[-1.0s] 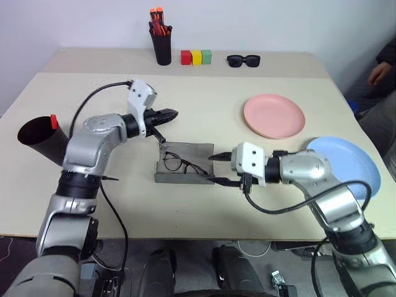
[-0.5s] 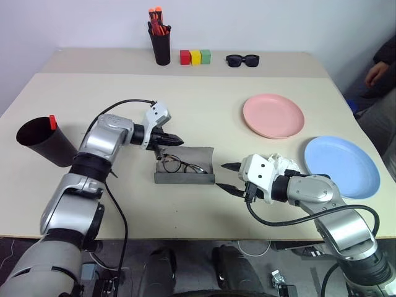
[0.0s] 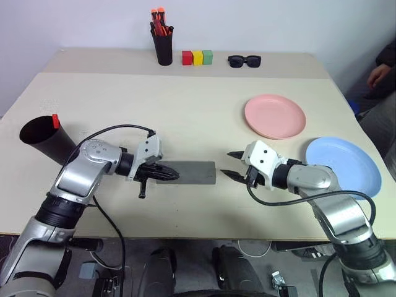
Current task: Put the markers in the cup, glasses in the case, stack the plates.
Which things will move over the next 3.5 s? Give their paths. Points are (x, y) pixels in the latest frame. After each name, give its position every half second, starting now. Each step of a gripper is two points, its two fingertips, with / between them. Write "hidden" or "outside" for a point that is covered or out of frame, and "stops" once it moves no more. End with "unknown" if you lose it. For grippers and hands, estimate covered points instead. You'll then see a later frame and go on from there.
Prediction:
pink plate: (274, 116) (277, 112) (291, 117) (347, 133) (340, 163) stops
crumpled white tissue: (280, 168) (280, 168) (280, 168) (280, 168) (280, 168) (277, 163) (314, 140) (321, 152)
left gripper: (179, 175)/(179, 178) (177, 162)/(176, 164) (179, 153)/(178, 156) (191, 153)/(190, 156) (194, 158)/(192, 161) (184, 160)/(183, 162) (181, 156)/(180, 158) (180, 152)/(179, 154)
right gripper: (226, 153)/(220, 170) (250, 136)/(247, 147) (277, 130)/(274, 138) (334, 147)/(331, 155) (317, 152)/(307, 171) (282, 161)/(275, 169) (317, 140)/(310, 147) (324, 149)/(317, 159)

